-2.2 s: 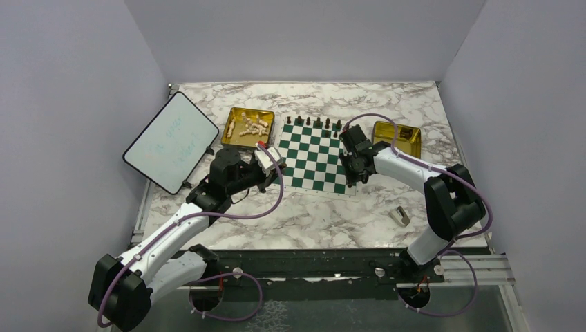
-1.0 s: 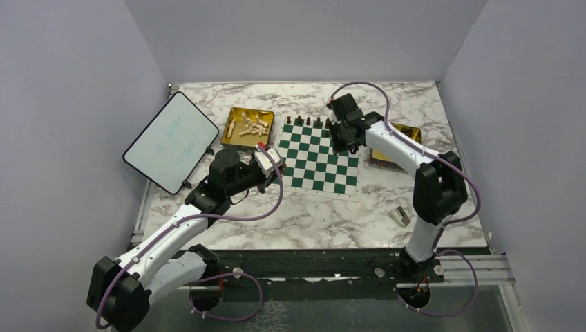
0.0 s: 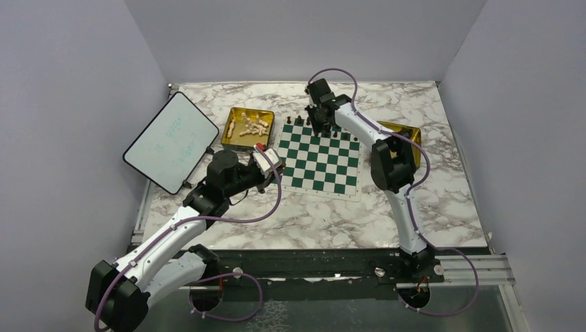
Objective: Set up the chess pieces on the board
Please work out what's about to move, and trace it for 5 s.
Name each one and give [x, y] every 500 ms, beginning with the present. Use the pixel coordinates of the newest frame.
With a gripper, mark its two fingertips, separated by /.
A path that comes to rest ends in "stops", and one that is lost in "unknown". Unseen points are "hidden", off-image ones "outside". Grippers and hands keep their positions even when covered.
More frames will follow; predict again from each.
robot's right gripper: [315, 133]/[317, 132] [315, 132]/[317, 132] [316, 132]/[317, 131] [314, 135]/[319, 133] [314, 126]/[322, 124] [300, 141]/[309, 139] [284, 160]/[290, 159] [283, 167]/[287, 166] [284, 172]/[286, 171] stops

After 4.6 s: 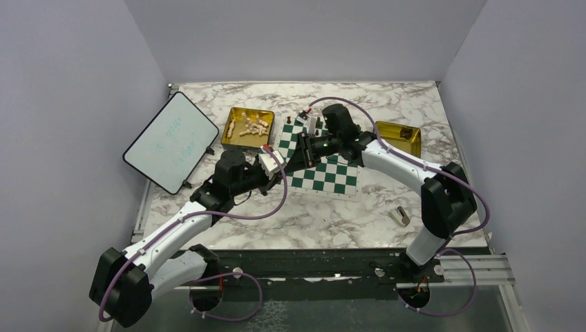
dark chess pawn: hidden hidden [294, 152] [299, 146] [301, 143] [301, 143] [302, 145] [303, 147] hidden hidden hidden
robot's left gripper: [286, 173]/[287, 174] [281, 164]/[291, 176] [279, 146]/[290, 151] [293, 139]/[296, 139] [297, 139]/[298, 139] [299, 142]/[299, 141] [299, 142]/[299, 142] [295, 135]/[296, 136] [290, 132]/[291, 132] [300, 132]/[301, 132] [303, 130]/[304, 131]
robot's right gripper: [284, 171]/[286, 171] [287, 172]/[288, 172] [299, 151]/[299, 152] [303, 145]/[302, 145] [304, 143]/[303, 143] [304, 142]/[303, 143] [304, 143]/[303, 144] [306, 159]/[307, 160] [323, 165]/[337, 160] [334, 167]/[352, 162] [336, 166]/[355, 161]

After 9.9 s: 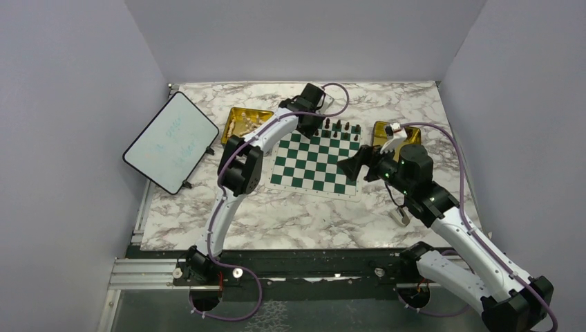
robot's left gripper: [301, 130]/[308, 135] [291, 110]/[314, 121] [263, 142]/[287, 153] [263, 148]/[287, 161] stops
robot's right gripper: [339, 162]/[360, 158] [350, 151]/[376, 152] [369, 137]/[391, 139] [404, 135]/[410, 137] [411, 130]/[415, 131] [412, 133]/[416, 134] [410, 132]/[414, 133] [408, 132]/[413, 133] [408, 130]/[413, 132] [411, 128]/[416, 130] [406, 129]/[412, 131]

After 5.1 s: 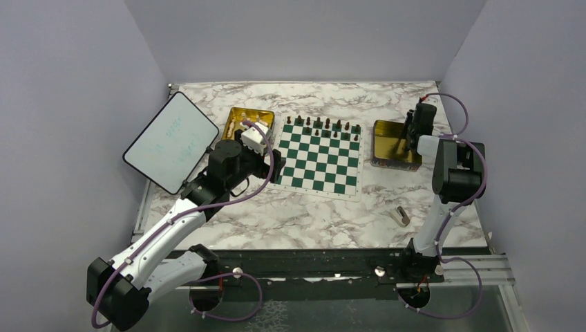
dark chess pawn: hidden hidden [399, 140] hidden hidden hidden hidden hidden [294, 166] stops
dark chess pawn: hidden hidden hidden hidden hidden hidden [343, 154] hidden hidden [324, 175] [324, 175]
robot's left gripper: [262, 147]/[286, 161] [262, 147]/[286, 160] [262, 146]/[285, 160] [263, 149]/[287, 160] [285, 147]/[299, 152] [312, 143]/[321, 145] [328, 148]/[334, 150] [305, 147]/[311, 148] [287, 149]/[295, 149] [283, 149]/[290, 150] [294, 148]/[301, 150]
robot's right gripper: [406, 129]/[411, 131] [406, 129]/[409, 130] [406, 129]/[409, 130] [403, 133]/[404, 134] [391, 127]/[393, 128] [350, 152]/[352, 153] [345, 152]/[347, 153] [339, 164]/[341, 165] [327, 172]/[329, 171] [322, 174]/[327, 172] [331, 160]/[343, 158]

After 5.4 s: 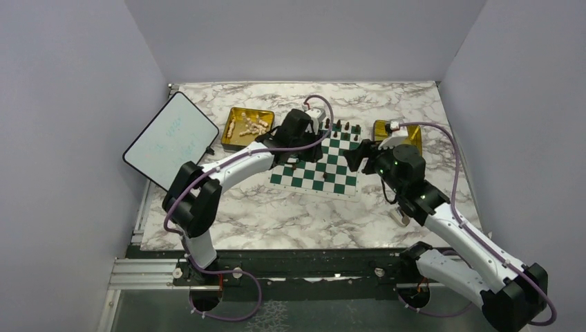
robot's left gripper: [316, 153]/[321, 155] [325, 164]/[329, 166] [326, 169]/[329, 171] [325, 172]/[329, 174] [326, 172]/[327, 173] [326, 156]/[327, 156] [298, 122]/[299, 122] [298, 119]/[299, 119] [297, 124]/[299, 124] stops
robot's right gripper: [345, 151]/[364, 149] [353, 156]/[372, 154] [354, 157]/[373, 157] [354, 158]/[373, 157] [354, 158]/[373, 158] [352, 163]/[372, 162] [349, 167]/[369, 165] stops

